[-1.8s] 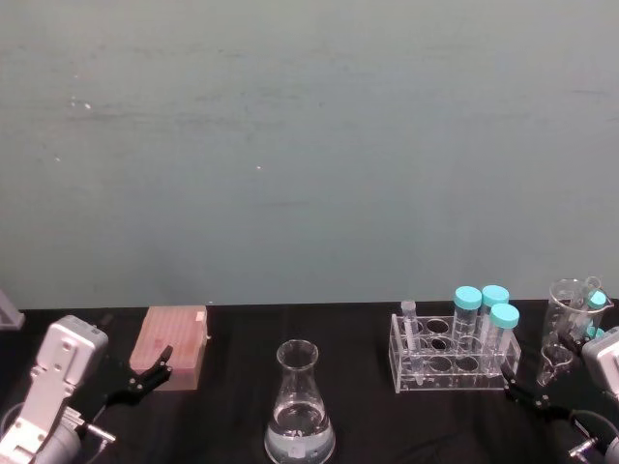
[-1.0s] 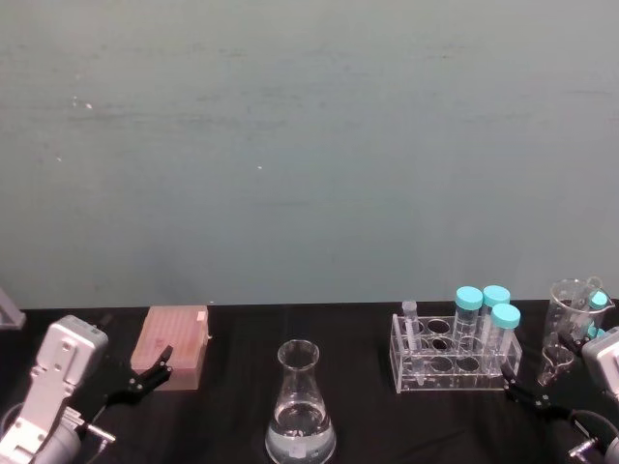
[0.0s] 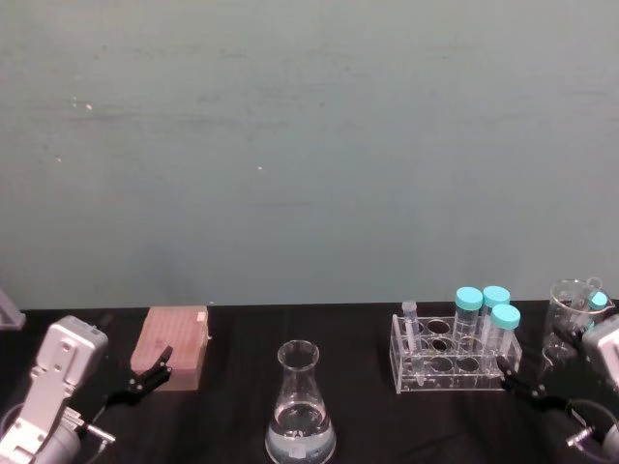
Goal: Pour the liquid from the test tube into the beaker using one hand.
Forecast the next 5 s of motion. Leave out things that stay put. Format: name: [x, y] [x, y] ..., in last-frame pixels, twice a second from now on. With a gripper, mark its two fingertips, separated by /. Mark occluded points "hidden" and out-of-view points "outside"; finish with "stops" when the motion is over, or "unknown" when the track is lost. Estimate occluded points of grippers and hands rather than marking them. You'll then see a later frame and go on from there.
right gripper: [500, 360]/[556, 329] [467, 337]/[519, 300] [441, 320]/[489, 285] [424, 315]/[469, 281] [408, 317]/[452, 284] [393, 322]/[435, 291] [385, 325]/[427, 292] [382, 324]/[424, 292] [385, 315]/[425, 280] [383, 317]/[423, 283] [380, 321]/[420, 289]

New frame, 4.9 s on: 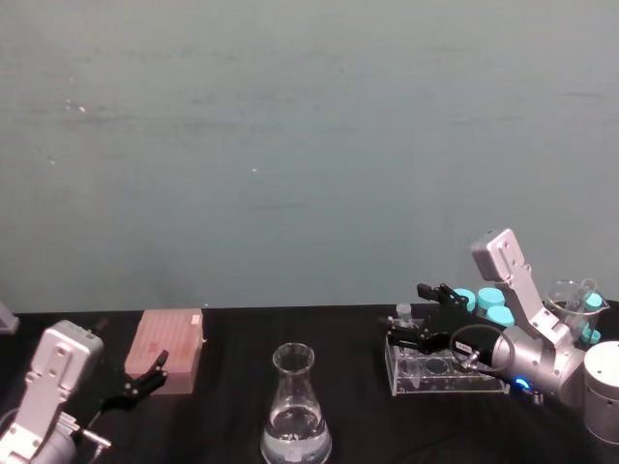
clear uncapped test tube: [410, 343] [410, 341] [412, 340] [414, 340] [414, 340] [416, 337] [416, 334] [415, 321] [413, 294] [405, 280] [393, 277]
right gripper: [380, 321]/[420, 288] [380, 323]/[419, 290] [382, 323]/[421, 292] [387, 322]/[423, 292] [391, 318]/[417, 296] [397, 313]/[414, 302] [399, 310]/[414, 301] [399, 298]/[413, 289] [399, 272]/[414, 262] [389, 260]/[403, 247] [371, 260]/[384, 244]

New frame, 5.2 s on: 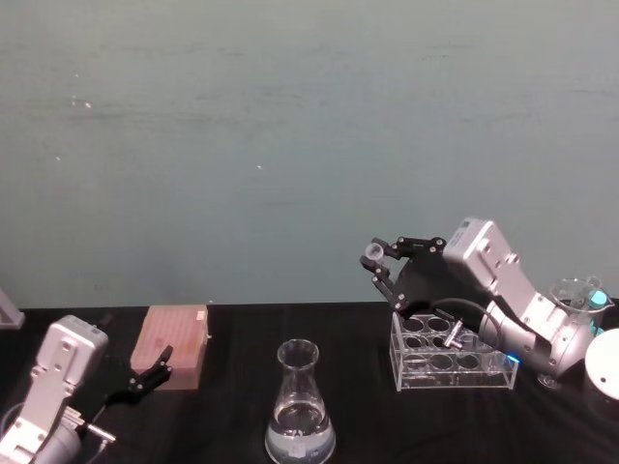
clear uncapped test tube: [388, 276] [380, 280] [368, 295] [358, 300] [349, 301] [341, 305] [337, 307] [334, 309] [329, 309] stops
right gripper: [364, 260]/[376, 243] [349, 273]/[361, 253] [335, 294]/[344, 276] [325, 302]/[332, 283] [315, 310]/[321, 289] [310, 316]/[313, 296] [307, 320]/[309, 301] [306, 323]/[307, 307] [302, 323]/[304, 309] stops

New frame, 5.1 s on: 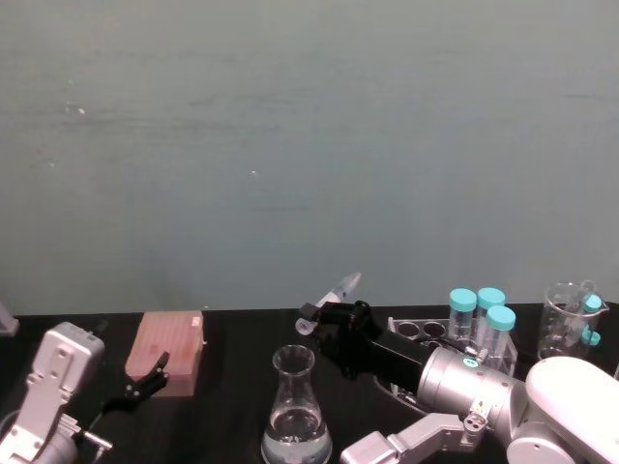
clear uncapped test tube: [329, 304] [332, 301] [332, 299] [332, 297] [332, 293] [337, 285] [378, 271] [435, 254] [431, 266] [419, 287] [414, 303]
right gripper: [302, 320]/[304, 309] [305, 319]/[306, 308] [305, 317]/[306, 307] [305, 316]/[306, 306] [305, 312]/[307, 302] [310, 303]/[311, 291] [352, 273]/[359, 257] [413, 233]/[427, 218] [416, 244]/[432, 233] [406, 263]/[421, 252] [400, 278]/[415, 267]

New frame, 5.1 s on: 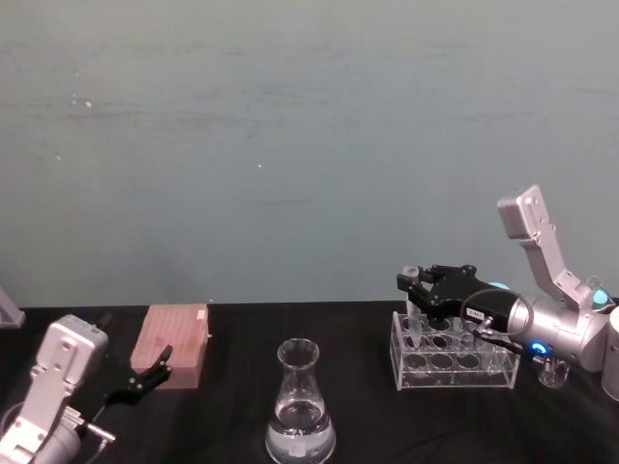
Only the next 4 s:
clear uncapped test tube: [413, 305] [409, 315] [410, 319] [411, 323] [412, 338] stops
right gripper: [399, 280]/[414, 270] [395, 291]/[410, 280] [395, 294]/[411, 283] [395, 296]/[412, 286] [388, 302]/[412, 283] [382, 308]/[419, 278] stops

